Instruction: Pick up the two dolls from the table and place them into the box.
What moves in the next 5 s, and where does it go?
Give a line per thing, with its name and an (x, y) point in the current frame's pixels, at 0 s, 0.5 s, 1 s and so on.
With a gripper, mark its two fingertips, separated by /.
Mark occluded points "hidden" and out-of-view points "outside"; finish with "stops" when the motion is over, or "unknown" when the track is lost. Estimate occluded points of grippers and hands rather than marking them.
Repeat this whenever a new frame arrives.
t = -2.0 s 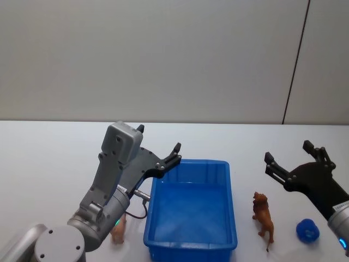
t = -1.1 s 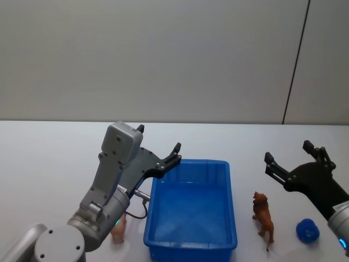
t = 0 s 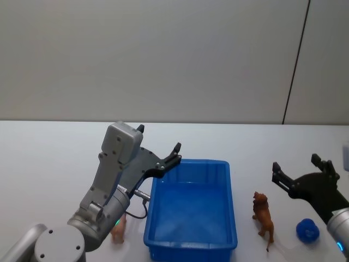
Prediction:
round blue toy: (308, 231) (308, 231) (308, 231) (308, 231) (305, 227) (292, 210) (279, 193) (251, 184) (222, 201) (210, 226) (204, 224)
robot's right gripper: (274, 168)/(310, 159) (278, 189)/(313, 180) (288, 208)/(323, 199) (296, 222)/(329, 214) (301, 230)/(319, 226) (299, 223)/(307, 221) (283, 197)/(290, 195) (250, 179)/(254, 178) (208, 189)/(214, 184) (195, 196)/(213, 183) (215, 194)/(244, 178)

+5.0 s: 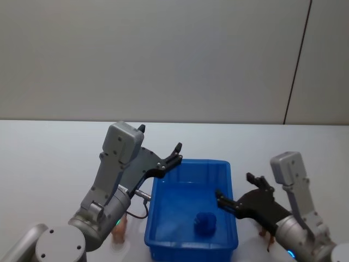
round blue toy: (204, 224) (204, 224) (204, 224) (204, 224) (204, 224) (204, 224) (204, 224) (204, 224) (203, 236) (202, 239) (202, 239)
brown toy lion: (263, 216) (263, 216) (263, 216) (263, 216) (265, 214) (264, 208) (255, 187) (226, 169) (199, 194) (193, 202) (193, 202)
robot's right gripper: (215, 194)/(244, 178) (253, 195)/(286, 183) (266, 211)/(299, 200) (260, 223)/(292, 212) (261, 228)/(284, 220) (265, 225)/(274, 222) (256, 203)/(265, 199) (226, 182)/(235, 177) (202, 186)/(223, 174) (215, 184)/(246, 169) (247, 186)/(281, 173)

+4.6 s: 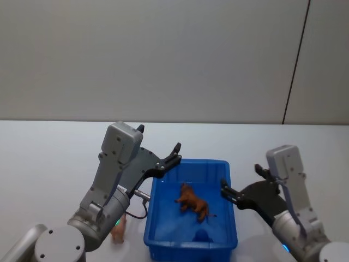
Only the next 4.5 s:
pink toy pig: (119, 222) (119, 222) (119, 222) (119, 222) (119, 222) (119, 219) (119, 214) (119, 209) (132, 190) (147, 168)
robot's left gripper: (141, 126)/(176, 144) (141, 127)/(176, 144) (130, 138)/(165, 151) (113, 165)/(148, 176) (103, 190)/(136, 199) (101, 203)/(133, 212) (108, 214)/(127, 219) (110, 212)/(122, 215) (113, 183)/(125, 187) (133, 161)/(145, 167)
robot's right gripper: (222, 184)/(254, 169) (251, 186)/(286, 174) (261, 188)/(297, 176) (264, 188)/(300, 177) stops

